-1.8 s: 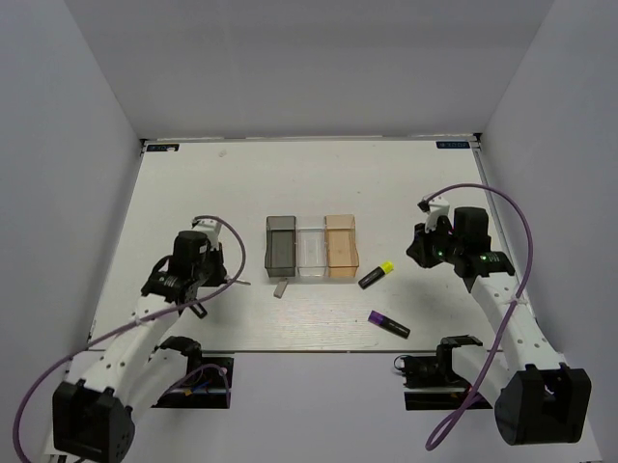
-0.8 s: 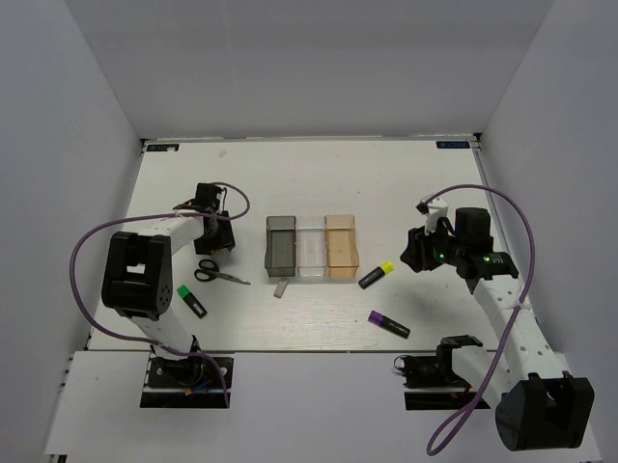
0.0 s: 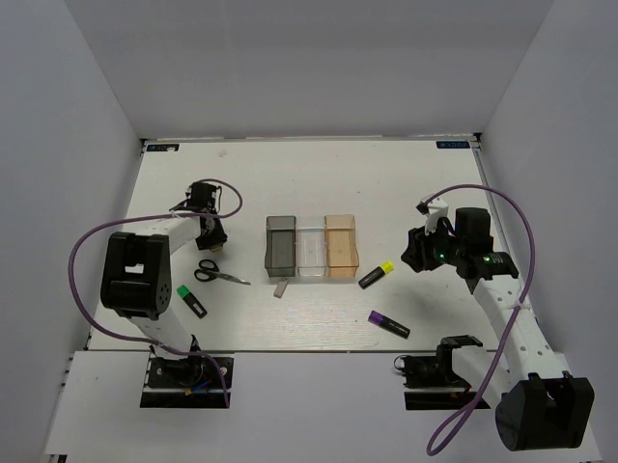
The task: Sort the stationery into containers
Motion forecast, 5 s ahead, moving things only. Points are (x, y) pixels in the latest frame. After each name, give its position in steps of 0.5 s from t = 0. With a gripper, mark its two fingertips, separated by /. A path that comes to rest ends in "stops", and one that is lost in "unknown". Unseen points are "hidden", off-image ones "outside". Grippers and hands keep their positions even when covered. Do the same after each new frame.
small tan eraser: (217, 246) hidden (283, 251) hidden hidden (283, 241) (283, 241) (283, 241) hidden hidden hidden
long grey eraser: (281, 288) (281, 288) (281, 288) (281, 288) hidden hidden hidden hidden hidden hidden (280, 258)
robot's left gripper: (212, 246)/(220, 243) (247, 233)/(256, 232) (279, 241)/(292, 242) (282, 242)/(284, 243) (267, 291)/(279, 296) (275, 285)/(288, 291) (272, 288)/(286, 293) (282, 293)/(287, 295) (278, 243)/(283, 244) (272, 241)/(287, 243) (240, 234)/(240, 234)

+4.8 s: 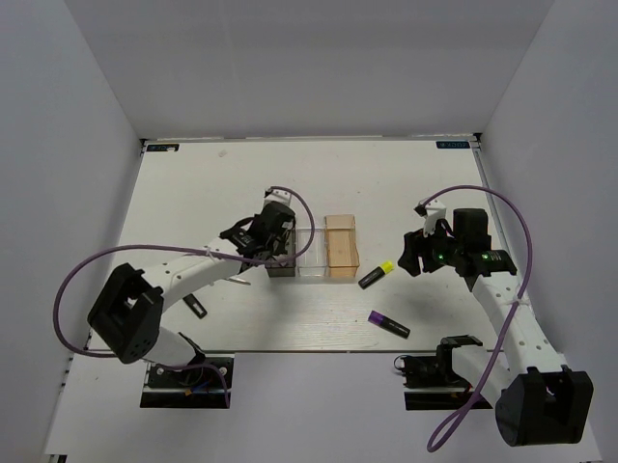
black-handled scissors: (220, 273) (220, 273) (220, 272) (220, 272) (220, 272) (218, 272) (216, 275) (246, 234) (310, 215) (306, 232) (311, 248)
robot's left gripper: (276, 239)/(276, 239) (205, 263)/(208, 261) (214, 266)/(218, 261) (214, 261)/(218, 256) (211, 262)/(216, 256) (211, 259)/(213, 257) (213, 259)/(213, 259) (249, 209)/(249, 209) (321, 192)/(321, 192) (313, 207)/(324, 209) (311, 210)/(311, 210)
robot's right gripper: (399, 261)/(417, 253) (404, 258)/(412, 254) (404, 258)/(413, 254) (404, 258)/(413, 254) (404, 258)/(413, 254) (405, 258)/(413, 254) (402, 259)/(417, 251) (401, 260)/(419, 251) (402, 259)/(421, 250) (397, 262)/(420, 246) (395, 276)/(390, 257)

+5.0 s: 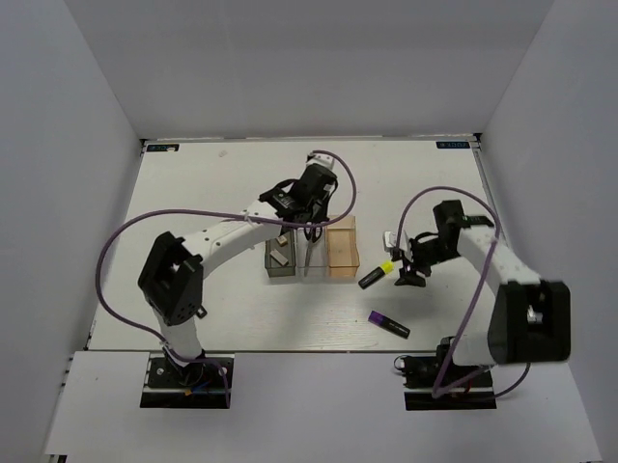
yellow-capped highlighter: (376, 275) (376, 275) (376, 275) (384, 280) (385, 275) (366, 246) (347, 235) (341, 245) stops
robot's left gripper: (319, 209)/(319, 210) (195, 270)/(218, 260) (188, 307)/(202, 286) (194, 309)/(205, 287) (192, 309)/(202, 287) (192, 308)/(201, 287) (194, 308)/(202, 291) (197, 309)/(204, 295) (198, 311)/(205, 299) stops
robot's right gripper: (394, 282)/(392, 261) (392, 276)/(383, 258) (387, 277)/(379, 261) (390, 277)/(387, 271) (401, 281)/(398, 274) (376, 254)/(376, 247) (351, 240)/(356, 237) (347, 249)/(357, 244) (343, 243)/(359, 234) (349, 250)/(371, 234) (358, 252)/(378, 235)

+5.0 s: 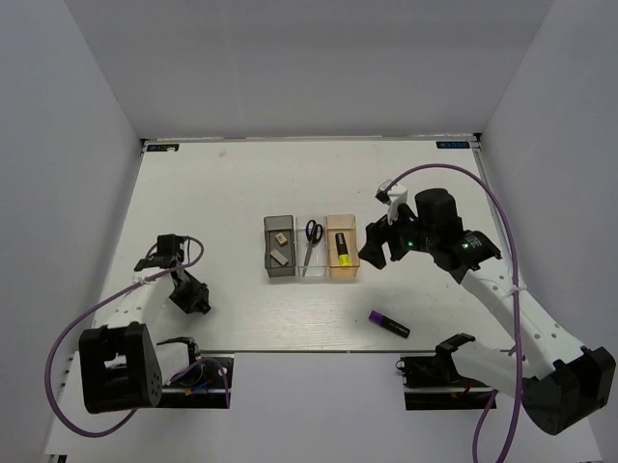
green-capped highlighter: (195, 299) (266, 244) (330, 216) (347, 232) (337, 250) (334, 256) stops
purple-capped highlighter: (389, 324) (389, 324) (389, 324) (389, 324) (389, 324) (389, 324) (389, 323) (379, 306) (351, 259) (341, 235) (340, 241)
robot's left gripper: (199, 308)/(205, 301) (234, 255)/(242, 251) (329, 225)/(337, 224) (342, 242)/(350, 242) (337, 243)/(338, 243) (246, 264)/(270, 264) (226, 282)/(250, 280) (212, 287)/(236, 285) (201, 292)/(226, 289) (194, 298)/(219, 293) (199, 296)/(214, 293)
robot's right gripper: (359, 253)/(378, 236) (371, 251)/(386, 239) (398, 264)/(407, 256) (396, 270)/(414, 254) (387, 293)/(395, 276) (387, 331)/(391, 312) (387, 324)/(388, 312) (386, 325)/(386, 317) (346, 268)/(350, 261) (337, 235)/(344, 232) (342, 233)/(342, 233)

